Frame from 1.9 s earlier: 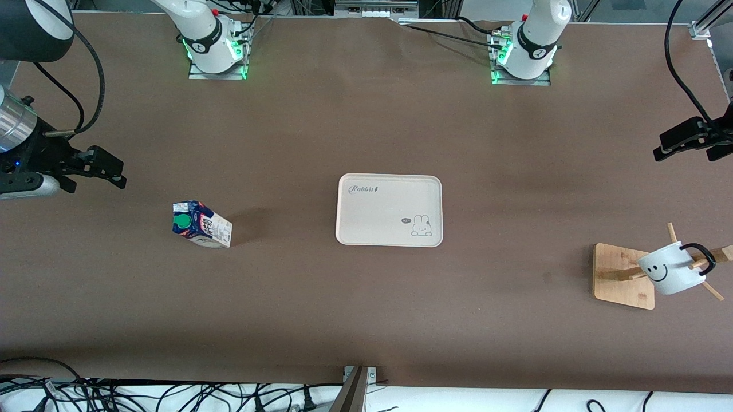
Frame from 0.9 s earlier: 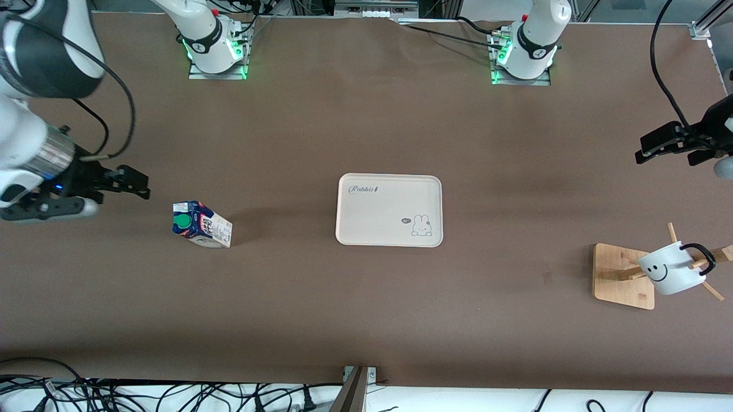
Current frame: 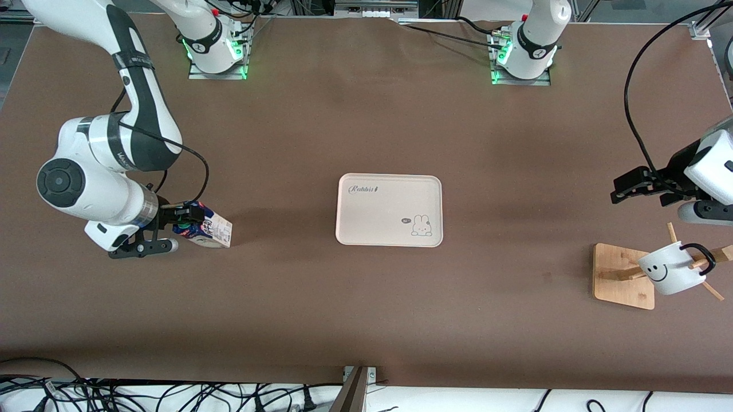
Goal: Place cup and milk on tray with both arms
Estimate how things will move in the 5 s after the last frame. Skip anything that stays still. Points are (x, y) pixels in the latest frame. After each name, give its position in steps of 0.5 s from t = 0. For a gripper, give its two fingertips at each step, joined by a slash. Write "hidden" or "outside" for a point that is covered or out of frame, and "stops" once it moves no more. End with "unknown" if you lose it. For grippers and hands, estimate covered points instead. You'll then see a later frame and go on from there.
blue and white milk carton: (202, 224) (202, 224) (215, 221) (277, 206) (338, 197) (351, 198) stops
robot's left gripper: (614, 201)/(659, 204) (594, 250)/(640, 254) (586, 274)/(631, 278) (581, 270)/(624, 273) (598, 252)/(639, 253) (607, 240)/(648, 239) (601, 235)/(639, 233) (597, 229)/(634, 227) (601, 229)/(638, 226) (605, 237)/(641, 234) (615, 246)/(652, 242)
robot's right gripper: (164, 225)/(199, 221) (174, 221)/(202, 219) (185, 222)/(198, 221) (260, 196)/(273, 196) (336, 182)/(350, 183) (341, 189)/(354, 189) (332, 190)/(360, 190) (314, 188)/(351, 190) (196, 197)/(238, 197) (101, 170)/(145, 166) (94, 156)/(138, 151)

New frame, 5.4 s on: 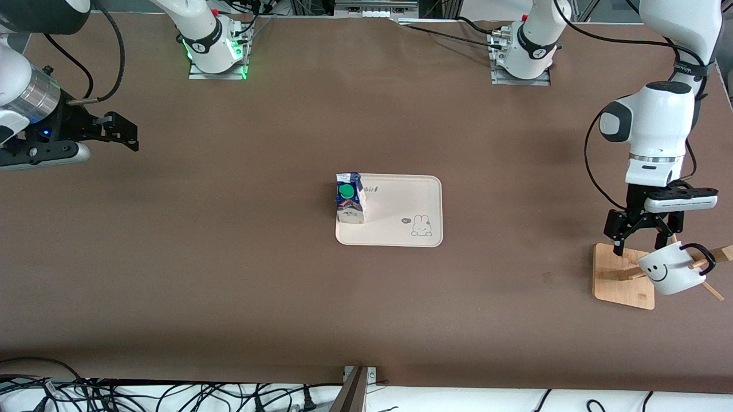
white smiley mug: (675, 268) (674, 267) (673, 268) (675, 269) (676, 274) (673, 278) (650, 272) (620, 258) (574, 224) (544, 195) (513, 185)
robot's left gripper: (620, 256)/(658, 252) (628, 264)/(667, 261) (631, 268)/(672, 264) (640, 272)/(658, 270) (646, 272)/(650, 271) (639, 271)/(642, 271) (630, 264)/(634, 264) (598, 244)/(602, 245) (550, 204)/(553, 205) (538, 169)/(541, 170) (496, 165)/(499, 166)
robot's right gripper: (89, 153)/(135, 147) (81, 154)/(129, 148) (73, 153)/(122, 148) (66, 154)/(114, 150) stops

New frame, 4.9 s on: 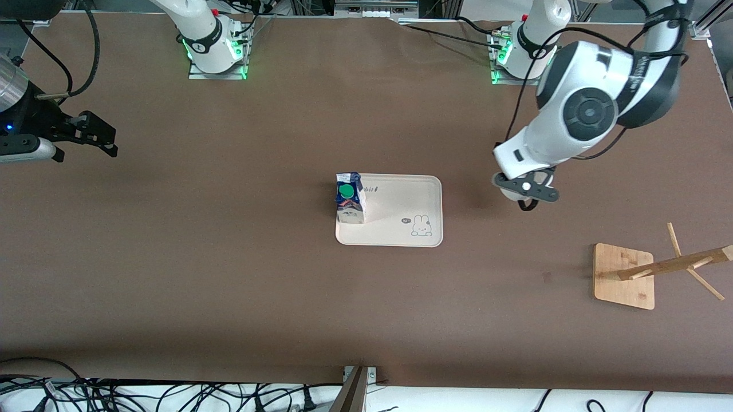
white smiley mug: (520, 187) (489, 182) (447, 185) (432, 189) (426, 193) (424, 195) stops
robot's left gripper: (507, 165)/(510, 166) (469, 167)/(472, 168) (426, 171)/(429, 172) (412, 182)/(415, 183) (410, 183)/(413, 184) (408, 187)/(410, 189) (398, 188)/(414, 195) (408, 175)/(439, 187) (516, 190)/(556, 193) (618, 194)/(659, 191) (629, 194)/(671, 191)

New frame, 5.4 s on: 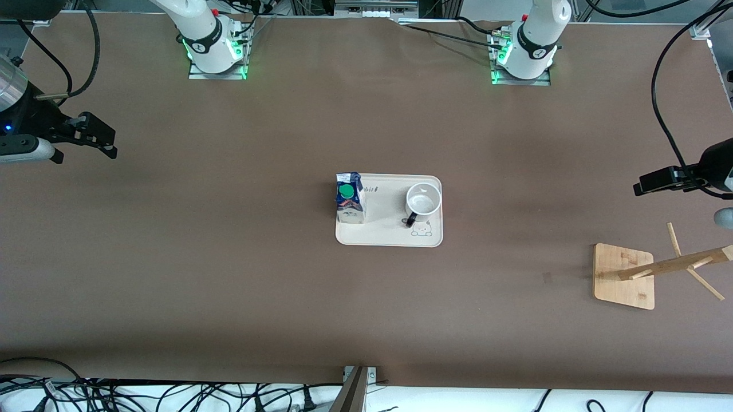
robot's left gripper: (636, 190)/(680, 187) (634, 192)/(678, 190) (626, 196)/(675, 197) (631, 189)/(679, 190) (635, 179)/(683, 179) (636, 168)/(683, 168) (639, 168)/(686, 168) (635, 168)/(681, 168) stops

